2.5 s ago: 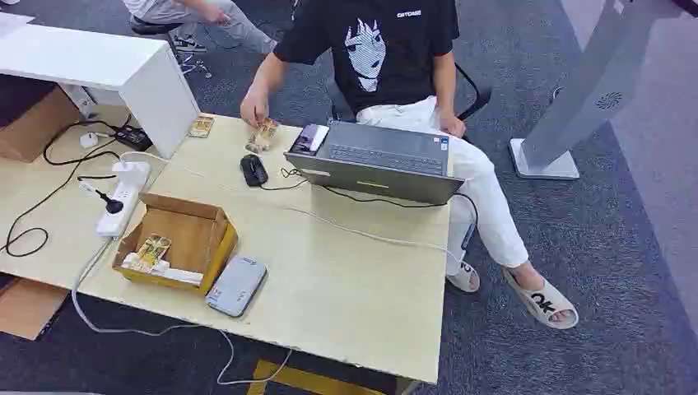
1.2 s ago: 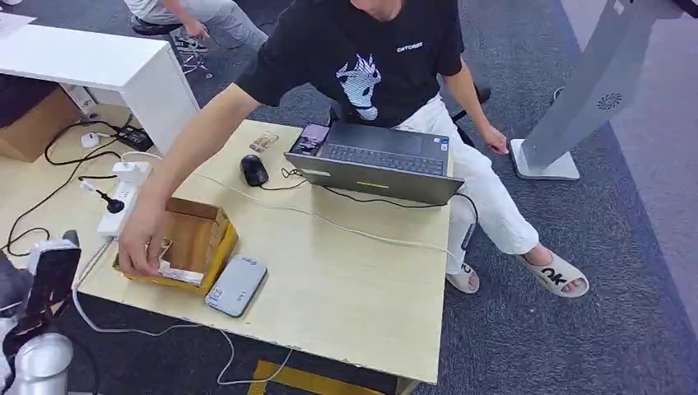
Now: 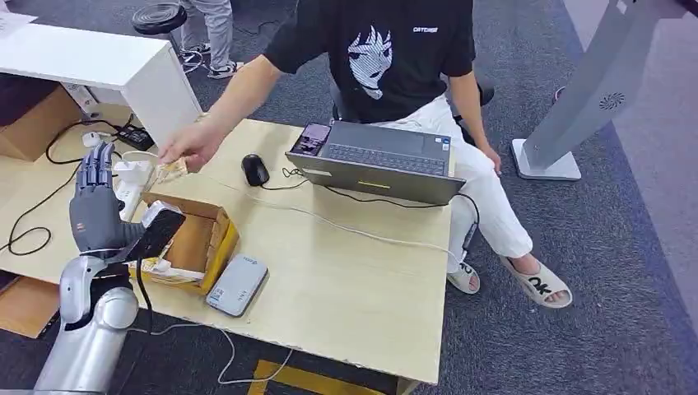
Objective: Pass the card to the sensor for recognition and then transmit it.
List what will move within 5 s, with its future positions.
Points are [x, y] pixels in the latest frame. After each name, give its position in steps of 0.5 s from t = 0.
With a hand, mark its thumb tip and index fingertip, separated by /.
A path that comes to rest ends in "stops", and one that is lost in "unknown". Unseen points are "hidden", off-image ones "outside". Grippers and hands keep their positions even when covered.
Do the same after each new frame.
yellow printed card: [171, 170] [161, 200] [149, 198] [162, 199] [204, 216] [230, 234] [243, 252] [250, 265] [257, 279] [256, 285] [256, 285]
robot hand: [150, 224]/[108, 144] [153, 222]/[118, 148] [153, 211]/[135, 168] [164, 205]/[159, 194] [203, 220]/[201, 207] [227, 236]/[227, 222] [239, 253]/[241, 239] [246, 266]/[252, 254] [253, 278]/[263, 270] [252, 283]/[261, 274] [251, 283]/[260, 273]
human hand on the left: [181, 160]/[161, 163] [168, 188]/[156, 195] [160, 184]/[150, 191] [195, 168]/[184, 177] [280, 135]/[262, 149] [316, 125]/[294, 140] [320, 130]/[294, 142] [316, 127]/[292, 143] [313, 124]/[289, 145] [308, 129]/[286, 147] [304, 131]/[286, 147]
human hand on the right: [487, 160]/[498, 175] [488, 158]/[500, 168] [490, 157]/[502, 167] [486, 155]/[498, 164] [478, 149]/[487, 157] [476, 148]/[486, 156] [480, 151]/[491, 160] stops

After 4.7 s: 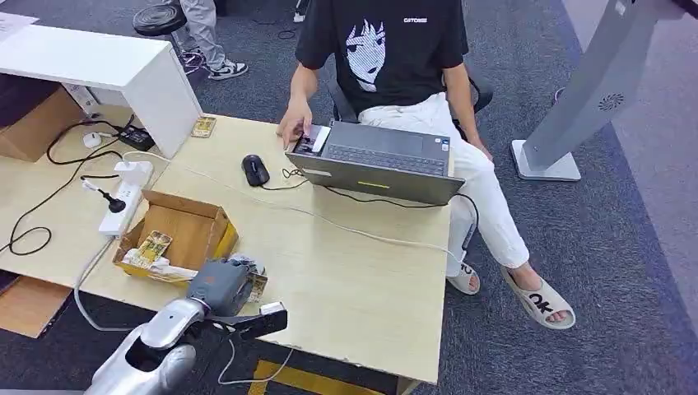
yellow printed card: [255, 287] [256, 284] [218, 235] [181, 187] [143, 139] [247, 127] [258, 149] stops
robot hand: [251, 285]/[260, 274] [252, 283]/[261, 272] [214, 237]/[220, 224] [176, 192]/[179, 176] [138, 146]/[138, 129] [159, 200]/[146, 133] [169, 224]/[156, 152] [167, 244]/[160, 173] [159, 277]/[165, 210] [159, 286]/[166, 223] [159, 295]/[167, 236]
human hand on the left: [306, 132]/[286, 147] [302, 131]/[287, 146] [249, 132]/[238, 145] [197, 134]/[189, 144] [144, 135]/[140, 143] [251, 113]/[231, 119] [295, 121]/[284, 127] [310, 115]/[316, 128] [306, 110]/[310, 123] [310, 113]/[314, 127] [313, 116]/[319, 130]

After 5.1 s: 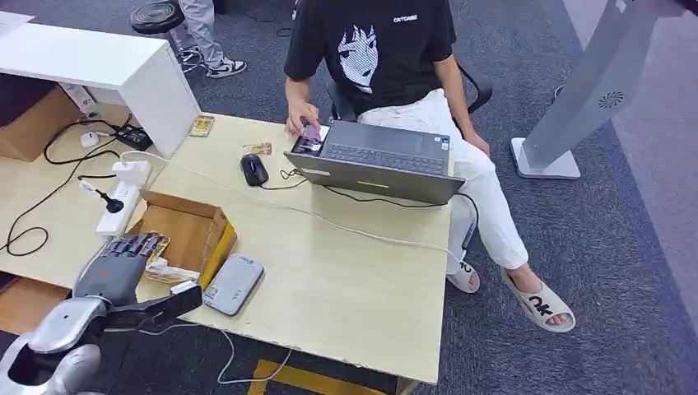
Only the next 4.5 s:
yellow printed card: [153, 247] [153, 247] [153, 247] [167, 274] [168, 266] [164, 234] [120, 200] [123, 163] [207, 138] [266, 140]
yellow printed card: [152, 250] [152, 250] [152, 250] [146, 258] [146, 259] hidden hidden [164, 230] stops
yellow cardboard box: [176, 240] [176, 240] [176, 240] [170, 250] [170, 251] [187, 232] [187, 226] stops
robot hand: [159, 297]/[167, 239] [160, 301]/[168, 240] [164, 288]/[168, 264] [164, 282]/[164, 265] [161, 271]/[162, 254] [156, 242]/[159, 227] [110, 209]/[110, 191] [87, 194]/[79, 160] [105, 220]/[91, 150] [123, 247]/[112, 158]
human hand on the left: [314, 117]/[320, 131] [317, 117]/[325, 129] [306, 109]/[311, 123] [279, 111]/[264, 121] [199, 211]/[174, 216] [206, 190]/[187, 199] [147, 182]/[139, 190] [134, 155]/[129, 163] [223, 119]/[220, 128] [306, 113]/[313, 124]

